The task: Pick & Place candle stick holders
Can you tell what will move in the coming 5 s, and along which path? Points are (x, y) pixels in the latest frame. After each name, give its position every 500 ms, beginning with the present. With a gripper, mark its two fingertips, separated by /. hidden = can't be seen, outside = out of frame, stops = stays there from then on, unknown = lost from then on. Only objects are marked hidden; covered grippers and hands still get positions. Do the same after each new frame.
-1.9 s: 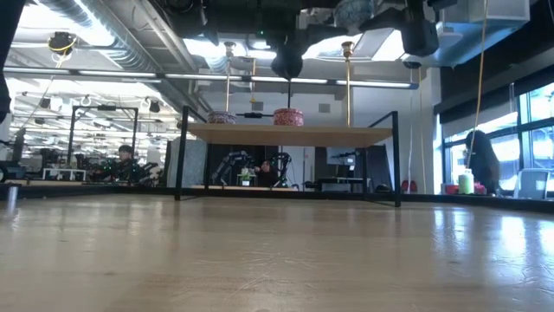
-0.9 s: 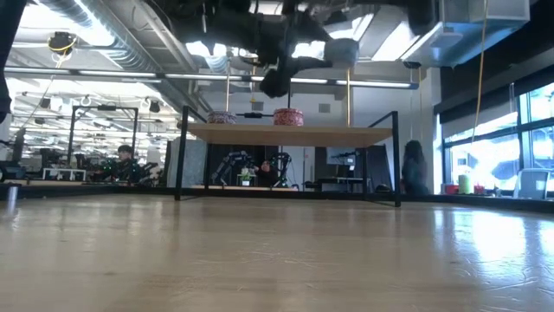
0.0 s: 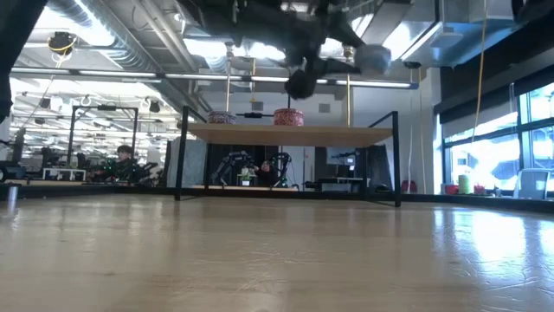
blue and white patterned ceramic candle holder: (373, 59) (369, 75) (365, 91) (361, 107) (363, 111) (366, 115) (366, 117) stops
robot's left gripper: (363, 67)/(368, 48) (324, 93)/(326, 76) (372, 92)/(373, 75) (358, 111)/(359, 95) (362, 121)/(362, 105) (366, 124)/(368, 101) (365, 123)/(367, 100) (348, 112)/(355, 91) (376, 83)/(386, 58) (398, 48)/(411, 25) (370, 53)/(374, 45)
robot's right gripper: outside outside/(462, 11) outside outside outside outside outside outside outside outside outside

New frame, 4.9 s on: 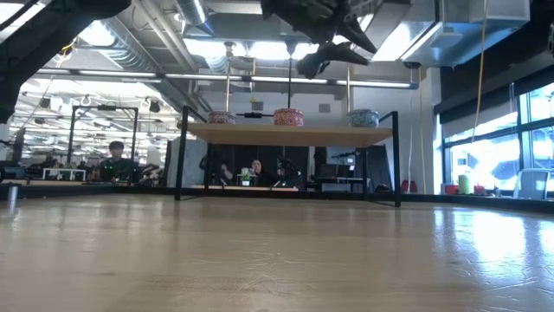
robot's left gripper: (370, 59)/(376, 49) (340, 35)/(340, 35) (322, 16)/(322, 16) (318, 15)/(318, 14) (309, 16)/(309, 16) stops
robot's right gripper: outside (422, 19)/(427, 34) (399, 63)/(399, 63) (374, 73)/(374, 73) (381, 89)/(381, 89) (380, 97)/(380, 97) (376, 104)/(376, 104) (375, 107)/(375, 107) (369, 107)/(369, 107) stops

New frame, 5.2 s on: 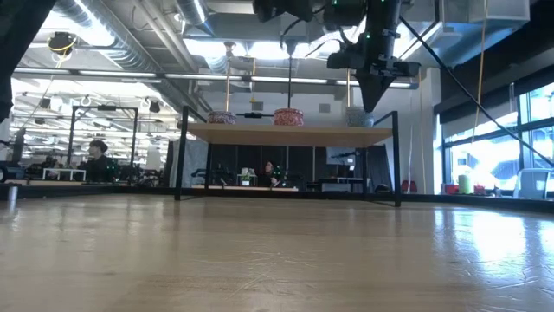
robot's left gripper: (309, 17)/(309, 17) (307, 19)/(307, 19) (305, 22)/(305, 22) (285, 1)/(285, 1) (282, 5)/(282, 5) (281, 5)/(281, 5) (274, 5)/(274, 5) (301, 25)/(301, 25) (300, 73)/(300, 73) outside outside
robot's right gripper: (367, 113)/(367, 113) (365, 114)/(365, 114) (358, 86)/(358, 86) (345, 53)/(345, 53) (342, 92)/(342, 92) (344, 92)/(344, 92) (352, 74)/(352, 74) (364, 79)/(364, 79) (376, 104)/(376, 104) (356, 99)/(356, 99) (355, 102)/(355, 102)

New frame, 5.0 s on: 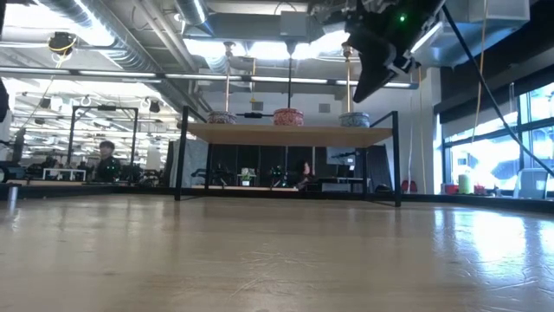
robot's right gripper: (355, 102)/(355, 102) (353, 119)/(353, 119) (347, 126)/(347, 126) (347, 125)/(347, 125) (343, 123)/(343, 123) (348, 126)/(348, 126) (341, 112)/(341, 112) (354, 55)/(354, 55) (362, 86)/(362, 86) (378, 86)/(378, 86) (377, 100)/(377, 100)

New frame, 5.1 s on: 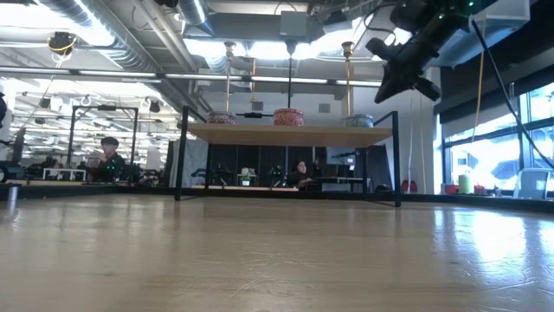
robot's right gripper: (376, 103)/(376, 103) (365, 115)/(365, 115) (364, 117)/(364, 117) (366, 118)/(366, 118) (375, 116)/(375, 116) (373, 113)/(373, 113) (365, 119)/(365, 119) (367, 120)/(367, 120) (376, 83)/(376, 83) (359, 72)/(359, 72) (345, 95)/(345, 95)

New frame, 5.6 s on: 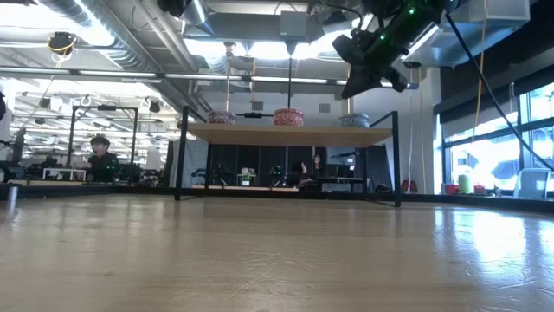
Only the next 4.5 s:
robot's right gripper: (343, 98)/(343, 98) (350, 107)/(350, 107) (355, 111)/(355, 111) (353, 91)/(353, 91) (351, 108)/(351, 108) (354, 109)/(354, 109) (359, 112)/(359, 112) (363, 114)/(363, 114) (360, 108)/(360, 108) (343, 90)/(343, 90)

